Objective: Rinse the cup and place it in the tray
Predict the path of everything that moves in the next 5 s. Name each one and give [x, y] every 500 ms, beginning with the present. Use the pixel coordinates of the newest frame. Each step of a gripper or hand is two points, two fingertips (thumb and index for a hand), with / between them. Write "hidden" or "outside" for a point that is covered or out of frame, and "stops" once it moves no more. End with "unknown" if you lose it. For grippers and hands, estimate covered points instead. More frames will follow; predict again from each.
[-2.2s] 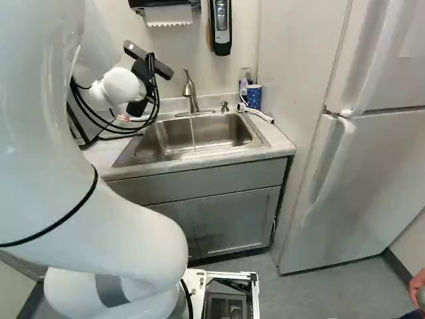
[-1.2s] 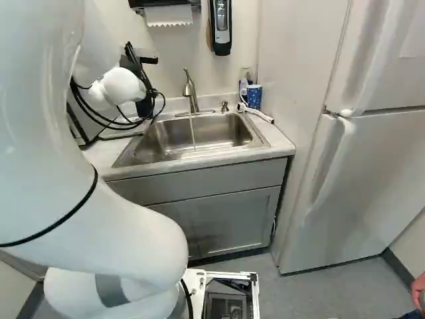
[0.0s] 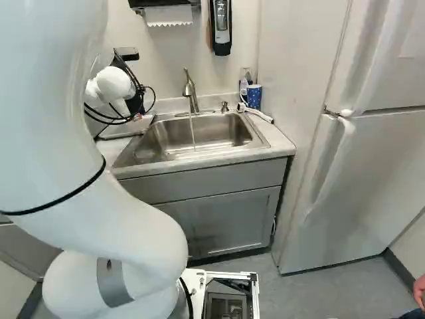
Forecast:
dark blue cup: [133, 96] [128, 101] [129, 106] [131, 110] stops
robot gripper: [124, 94]/[141, 91] [119, 99]/[137, 96] [120, 103]/[138, 101] [122, 108]/[140, 105] [122, 110]/[140, 108] [120, 111]/[143, 107] [116, 108]/[147, 105] [114, 103]/[146, 100] [112, 98]/[145, 94] [116, 91]/[150, 88] [123, 85]/[157, 81]
human hand on the left: [424, 292]/[424, 312] [424, 294]/[424, 314] [424, 296]/[424, 315] [424, 295]/[424, 315] [424, 292]/[422, 314] [422, 286]/[417, 310] [423, 288]/[419, 311] [424, 286]/[420, 309] [423, 281]/[420, 304] [423, 274]/[418, 296] [422, 267]/[417, 288]

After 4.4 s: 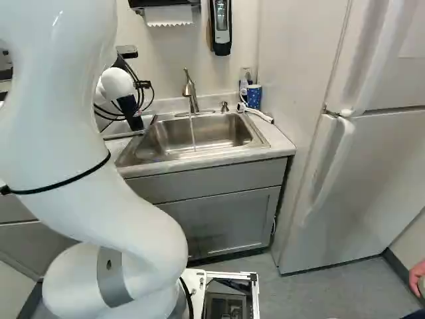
robot gripper: [114, 92]/[148, 89] [121, 86]/[155, 83] [129, 78]/[164, 75] [141, 71]/[175, 68] [148, 67]/[181, 65] [152, 67]/[185, 65] [154, 69]/[186, 67] [153, 72]/[187, 70] stops
human hand on the left: [423, 275]/[418, 297] [422, 269]/[418, 290] [421, 260]/[414, 280] [423, 254]/[417, 275] [423, 253]/[419, 279] [424, 253]/[420, 282] stops

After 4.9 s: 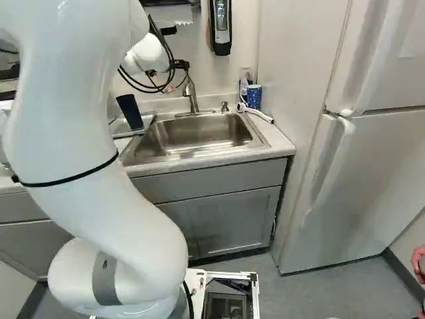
dark blue cup: [130, 112] [130, 112] [130, 112] [130, 112] [130, 112] [130, 112] [130, 112] [130, 112] [130, 112] [132, 111] [140, 108]
robot gripper: [151, 74]/[187, 71] [156, 75]/[192, 72] [162, 78]/[198, 74] [169, 87]/[205, 81] [175, 103]/[209, 98] [180, 118]/[212, 113] stops
human hand on the left: [424, 254]/[422, 283] [424, 255]/[424, 284] [424, 257]/[423, 286] [424, 261]/[422, 290] [421, 265]/[416, 296] [417, 239]/[396, 272] [416, 277]/[415, 296] outside outside outside outside

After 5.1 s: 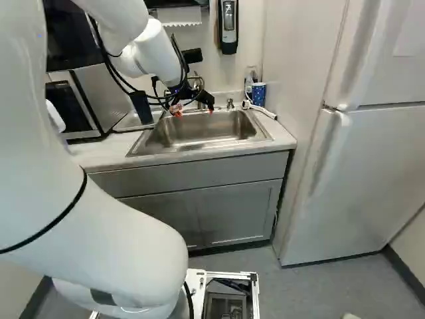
dark blue cup: [142, 107] [161, 102] [174, 99] [179, 97] [183, 95] [188, 93] [191, 91] stops
metal faucet handle: [197, 77] [213, 75] [224, 73] [227, 72] [230, 71] [232, 70] stops
robot gripper: [180, 118]/[212, 113] [180, 118]/[212, 113] [180, 118]/[212, 113] [180, 118]/[212, 113] [180, 118]/[212, 113] [180, 118]/[212, 113] [180, 118]/[212, 113] [180, 119]/[212, 114] [179, 120]/[211, 115] [178, 123]/[210, 118] [177, 127]/[209, 123]

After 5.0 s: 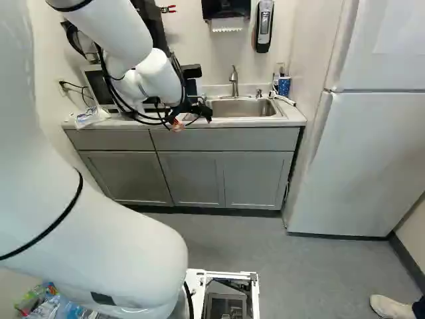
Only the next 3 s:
robot gripper: [177, 127]/[209, 123] [174, 131]/[208, 128] [173, 138]/[207, 135] [173, 144]/[208, 142] [174, 150]/[209, 146] [175, 152]/[209, 149] [175, 154]/[210, 150]

